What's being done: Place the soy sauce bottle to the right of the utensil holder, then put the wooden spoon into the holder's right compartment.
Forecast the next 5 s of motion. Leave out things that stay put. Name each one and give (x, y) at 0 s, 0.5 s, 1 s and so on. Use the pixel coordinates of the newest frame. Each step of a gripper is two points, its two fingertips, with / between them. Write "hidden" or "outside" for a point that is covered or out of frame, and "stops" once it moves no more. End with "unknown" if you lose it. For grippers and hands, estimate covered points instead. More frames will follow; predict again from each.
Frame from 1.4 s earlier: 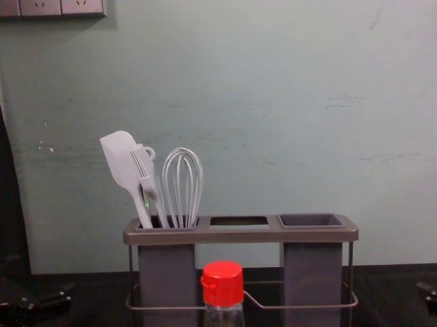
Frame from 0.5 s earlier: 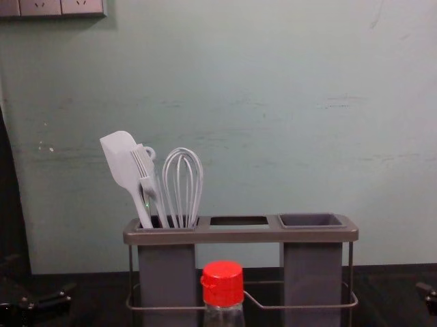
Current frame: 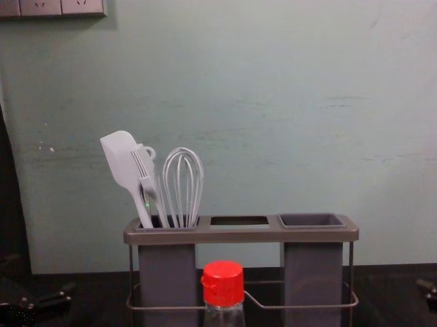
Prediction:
soy sauce bottle with red cap: (223, 300) (223, 300) (223, 300) (223, 300) (223, 300) (223, 300) (223, 300) (223, 300) (224, 299) (243, 289) (286, 267)
robot's right gripper: (423, 289)/outside outside outside (404, 322)/(409, 265) outside/(297, 284) (229, 318)/(254, 268) (201, 307)/(228, 261) (197, 306)/(225, 262) (202, 294)/(219, 268) (206, 289)/(217, 272) (255, 209)/(267, 195)

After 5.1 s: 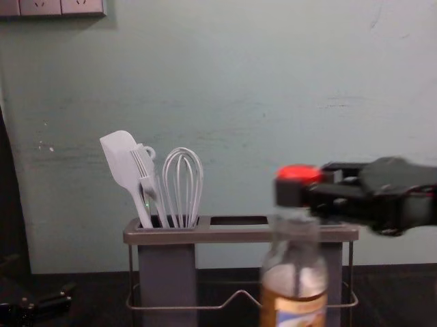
soy sauce bottle with red cap: (295, 262) (365, 268) (434, 274) (410, 260) (397, 264) (383, 268) stops
robot's right gripper: (273, 195)/(285, 182) (411, 194)/(422, 185) outside (400, 195)/(415, 190) (375, 205)/(389, 201) (370, 216)/(384, 210) (372, 219)/(386, 213) (372, 219)/(387, 213) (372, 220)/(386, 214) (365, 224)/(392, 212) (361, 225)/(398, 210)

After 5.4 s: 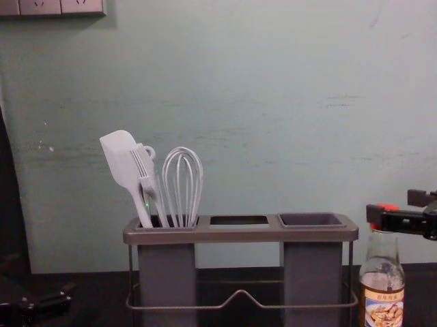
robot's right gripper: (370, 215)/(408, 198) (370, 189)/(408, 175) (373, 189)/(406, 169) (368, 228)/(395, 189) (336, 259)/(368, 213) (329, 281)/(368, 243) (314, 268)/(357, 239) (314, 312)/(362, 282) outside outside outside

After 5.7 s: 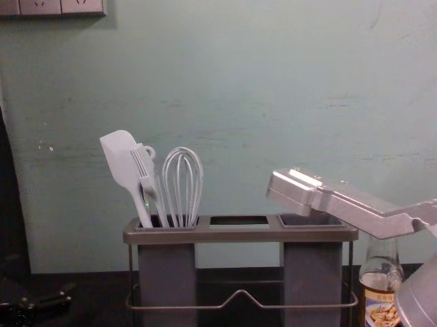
wooden spoon: hidden hidden hidden hidden hidden hidden hidden hidden hidden (280, 320) (288, 295)
robot's right gripper: outside outside outside outside outside outside outside outside outside outside (241, 301)/(284, 262)

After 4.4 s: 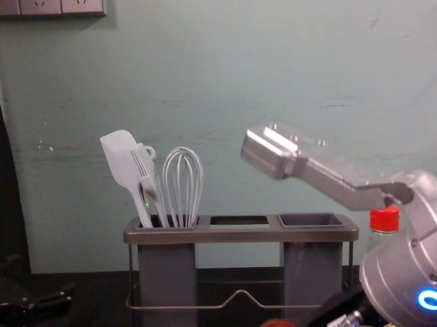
wooden spoon: (279, 324) (283, 303) (306, 262) (323, 208) (314, 136) (290, 101) (282, 119) (289, 141) (295, 145) (308, 144) (320, 149)
robot's right gripper: outside (240, 316)/(283, 276) (235, 246)/(280, 209) (236, 168)/(283, 135) (249, 87)/(295, 65) (233, 52)/(277, 35) (226, 76)/(266, 56) (232, 99)/(271, 79) (240, 103)/(278, 82) (261, 96)/(299, 71) (280, 108)/(319, 81)

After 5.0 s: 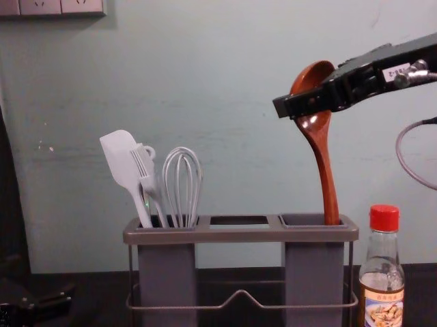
wooden spoon: (321, 150) (318, 168) (312, 191) (312, 207) (312, 215) (308, 221) (292, 223) stops
robot's right gripper: (281, 108)/(319, 81) (286, 120)/(325, 100) (278, 146)/(316, 128) (278, 168)/(316, 148) (280, 178)/(317, 158) (277, 179)/(321, 156) (277, 178)/(321, 155) (288, 153)/(335, 127) (310, 138)/(360, 107) (354, 209)/(406, 167) (370, 290)/(429, 249)

